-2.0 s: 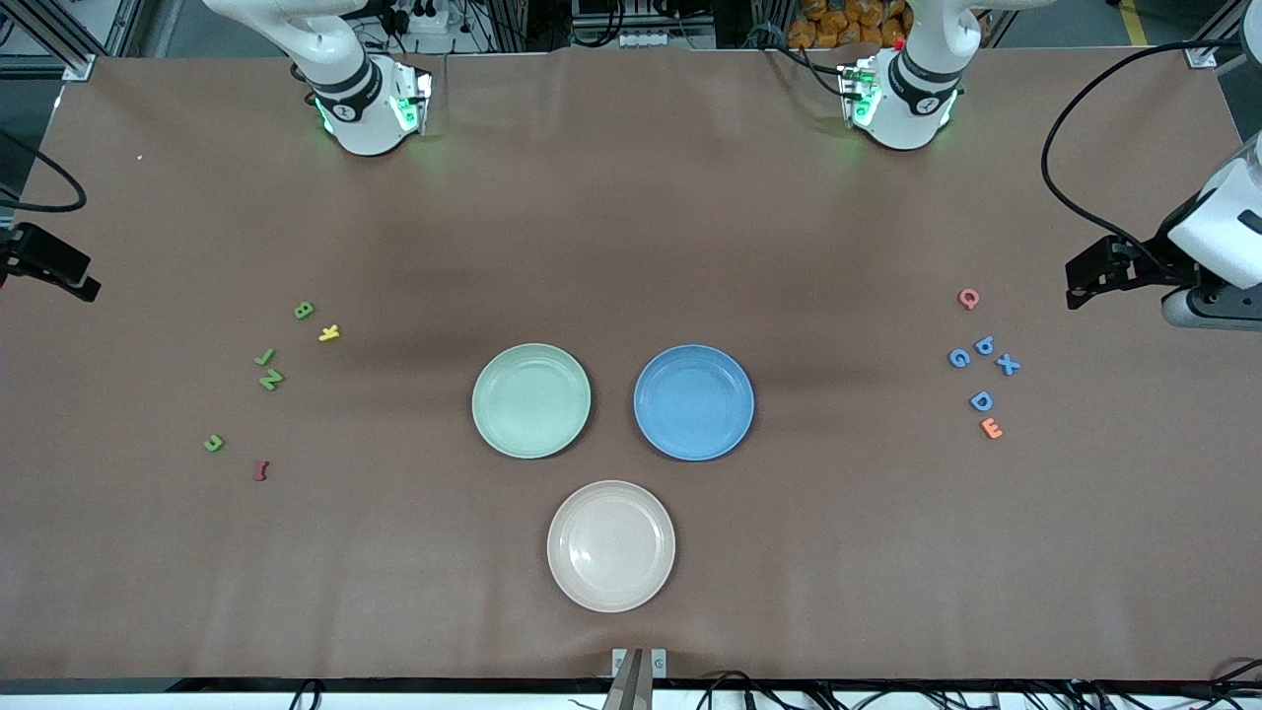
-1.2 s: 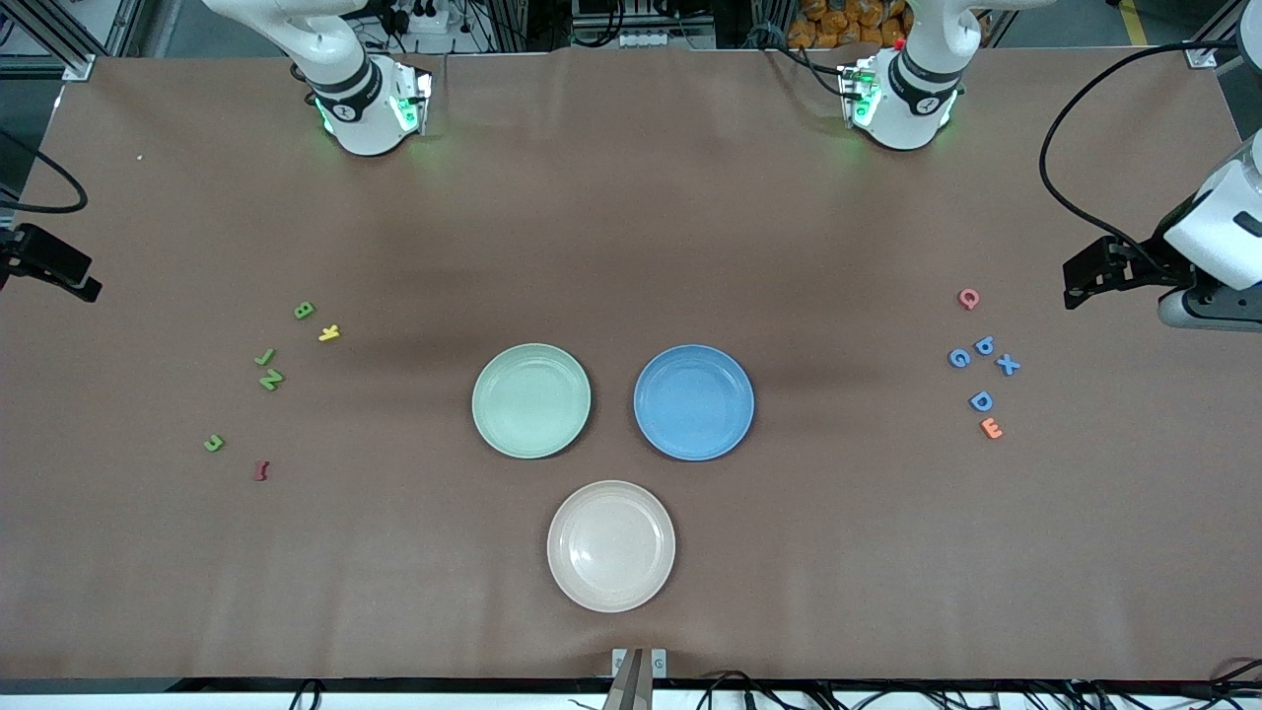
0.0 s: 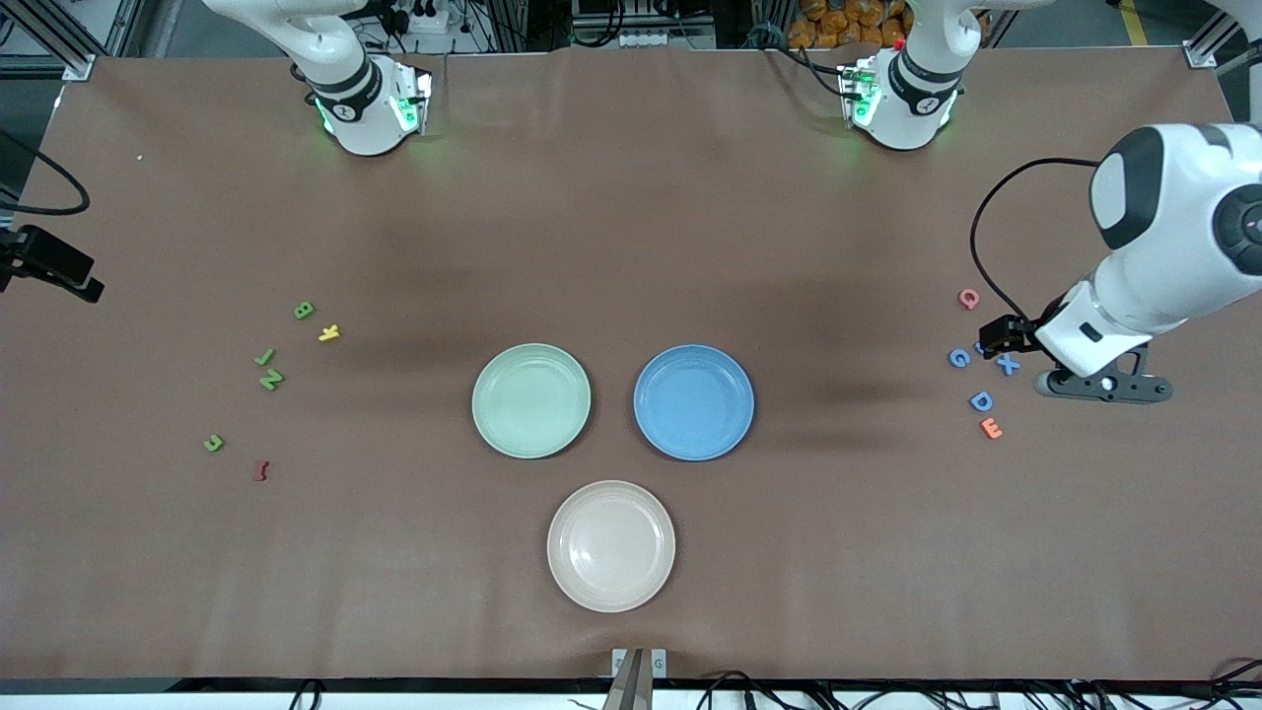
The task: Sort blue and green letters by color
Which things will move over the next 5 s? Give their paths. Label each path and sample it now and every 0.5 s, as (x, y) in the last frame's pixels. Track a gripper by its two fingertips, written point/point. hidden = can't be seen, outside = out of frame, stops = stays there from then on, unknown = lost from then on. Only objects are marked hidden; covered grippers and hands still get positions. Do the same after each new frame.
left gripper: (101, 286)/(93, 300) (122, 335)/(114, 349) (155, 374)/(147, 388) (154, 399)/(146, 413) (159, 428)/(151, 442) (188, 442)/(180, 457) (211, 442)/(203, 458) (222, 437)/(215, 451) (229, 439)/(221, 453) (243, 445)/(235, 458) (242, 446)/(234, 460)
right gripper: (992, 335)/(996, 359) (988, 339)/(992, 363) (968, 349)/(972, 372) (952, 351)/(956, 373) (944, 350)/(948, 372) (947, 348)/(951, 370) (947, 352)/(951, 370) stops

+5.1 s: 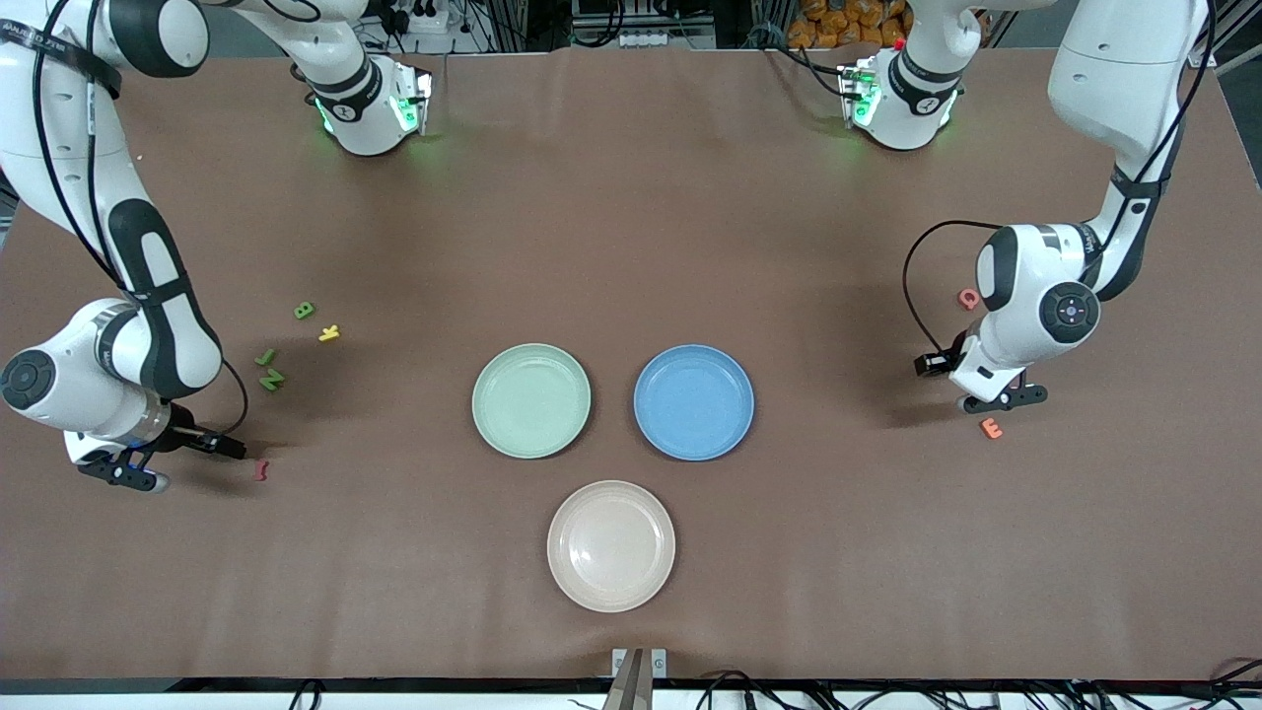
left gripper: (241, 446)/(233, 460) (234, 446)/(226, 460) (228, 447)/(220, 460) (228, 448)/(220, 460) (232, 448)/(224, 460) (237, 446)/(229, 458) (239, 443)/(231, 455) (241, 442)/(233, 454) (240, 441)/(232, 453) (242, 439)/(234, 451) (281, 447)/(273, 459)
right gripper: (941, 359)/(944, 375) (888, 375)/(894, 391) (808, 384)/(814, 400) (743, 387)/(749, 403) (711, 393)/(717, 409) (695, 396)/(701, 414) (699, 403)/(705, 422) (743, 406)/(748, 426) (818, 389)/(822, 408) (915, 363)/(919, 382) (990, 352)/(993, 372)

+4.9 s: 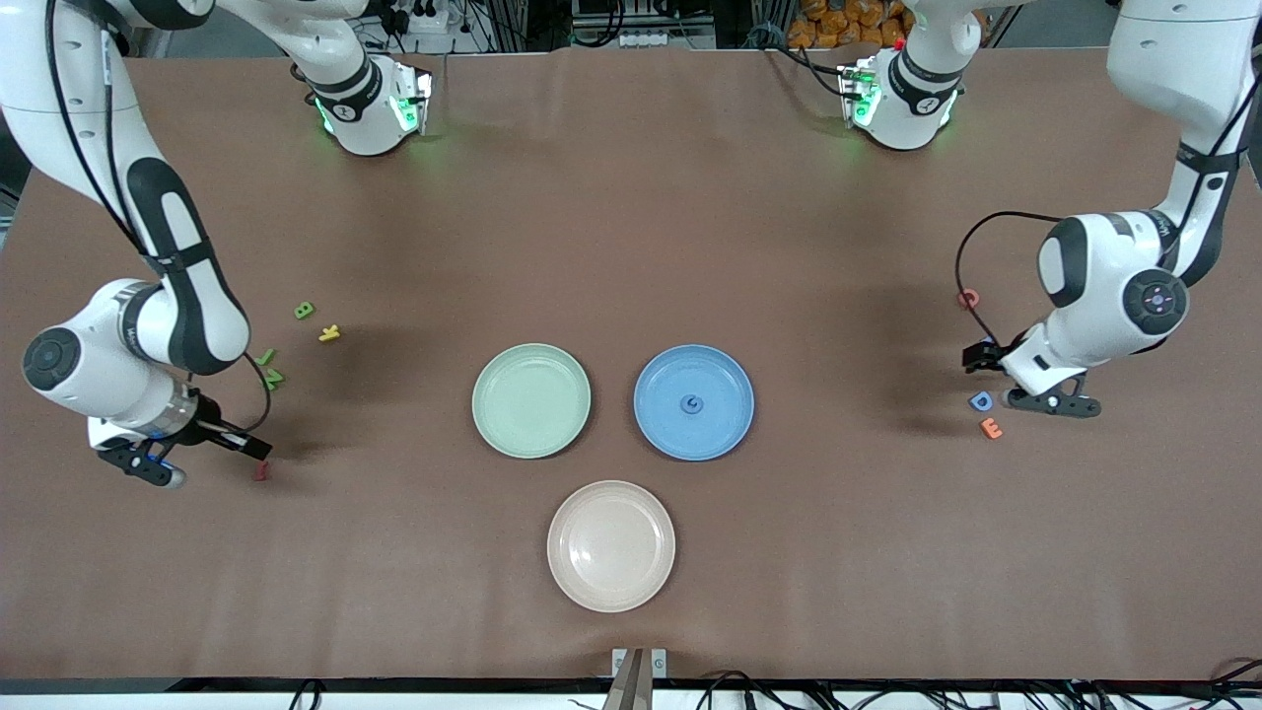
left gripper: (264, 446)/(256, 458) (350, 453)/(341, 465) (436, 446)/(427, 458) (510, 423)/(500, 435) (543, 412)/(534, 424) (547, 412)/(536, 425) (505, 410)/(494, 424) (382, 407)/(373, 422) (276, 397)/(269, 414) (237, 387)/(232, 404) (238, 388)/(232, 406)
right gripper: (988, 353)/(992, 373) (998, 346)/(999, 367) (999, 344)/(999, 366) (999, 346)/(999, 368) (1002, 348)/(1002, 370) (1005, 351)/(1005, 371) (1010, 355)/(1010, 372) (1016, 359)/(1016, 375) (1004, 368)/(1005, 384) (939, 380)/(942, 396) (835, 384)/(839, 400)

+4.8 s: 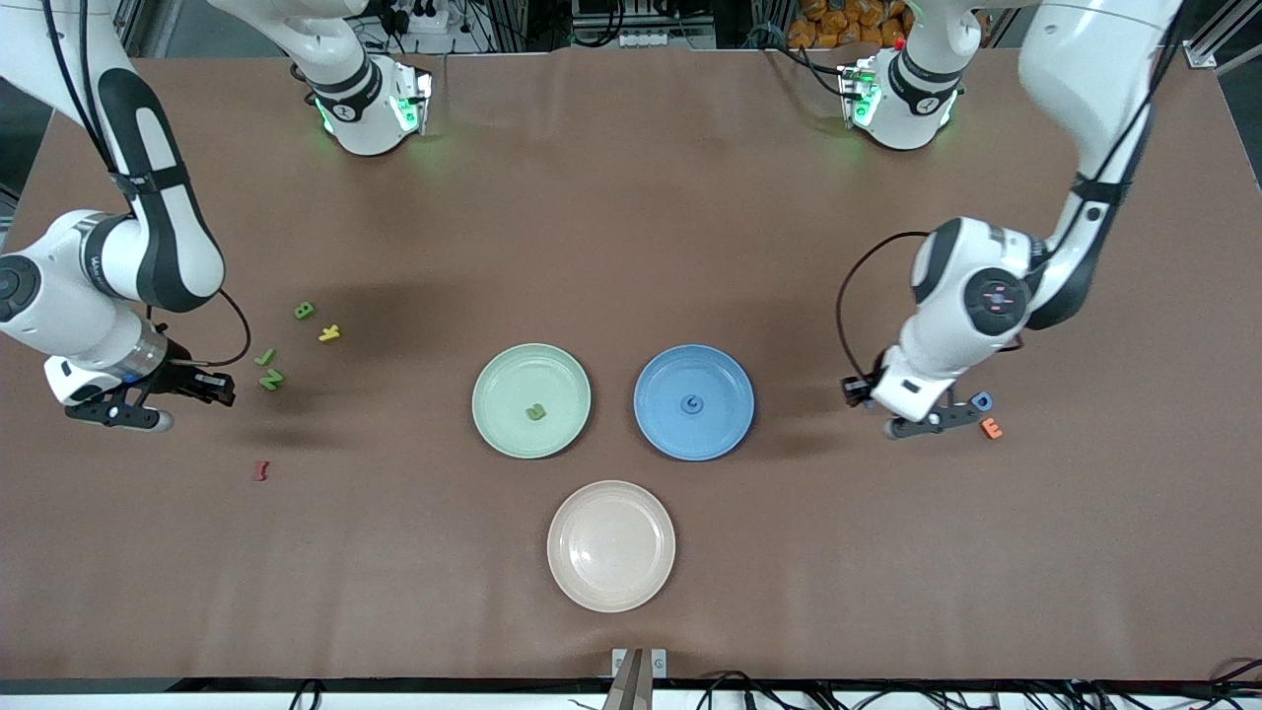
left gripper: (233, 387)/(227, 404) (247, 390)/(240, 408) (260, 390)/(252, 408) (268, 389)/(260, 406) (275, 386)/(267, 404) (284, 382)/(276, 400) (289, 375)/(281, 393) stops
right gripper: (870, 385)/(874, 400) (781, 383)/(786, 399) (722, 388)/(728, 404) (715, 396)/(721, 414) (758, 400)/(764, 419) (832, 383)/(837, 402) (906, 354)/(908, 374) (965, 340)/(962, 359) (985, 337)/(974, 355) (984, 337)/(970, 352) (975, 338)/(961, 351)

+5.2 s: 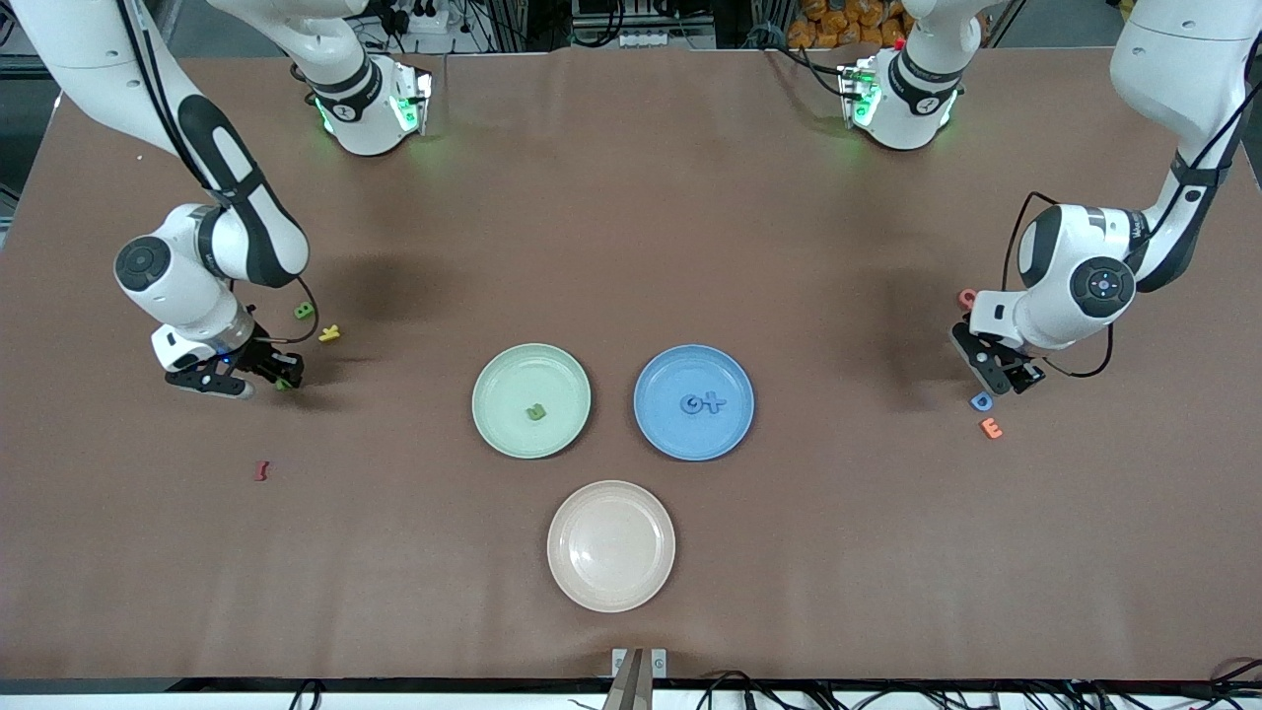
green letter N: (282, 379) (336, 381) (430, 375) (499, 367) (513, 390) (519, 400) stops
left gripper: (296, 371)/(288, 385) (349, 374)/(341, 387) (444, 367)/(434, 381) (512, 359)/(503, 373) (524, 385)/(515, 396) (530, 394)/(519, 408) (479, 389)/(468, 403) (369, 360)/(360, 376) (272, 336)/(265, 352) (233, 323)/(228, 339) (240, 332)/(235, 348)
right gripper: (968, 339)/(954, 351) (966, 341)/(954, 351) (972, 341)/(961, 351) (974, 341)/(962, 351) (945, 357)/(935, 369) (882, 357)/(874, 371) (778, 355)/(776, 371) (709, 361)/(711, 377) (702, 381)/(708, 398) (750, 394)/(756, 414) (869, 399)/(873, 419)

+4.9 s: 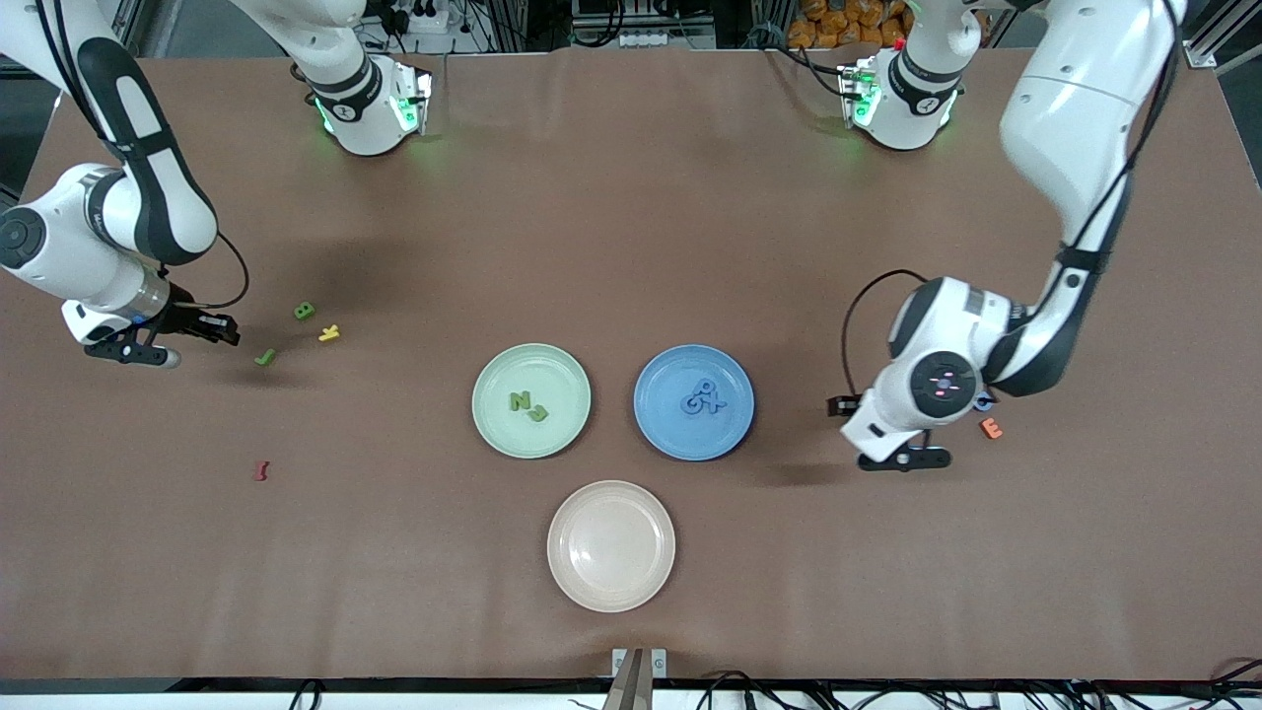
left gripper: (237, 329)/(231, 345) (256, 343)/(250, 358) (263, 348)/(258, 364) (267, 352)/(261, 368) stops
right gripper: (852, 400)/(856, 420) (941, 394)/(945, 414) (980, 386)/(984, 406) (969, 383)/(973, 404) (967, 384)/(971, 404) (971, 388)/(975, 404) (982, 393)/(985, 409) (981, 397)/(985, 413) (946, 402)/(950, 417) (836, 395)/(842, 411) (738, 377)/(744, 393)

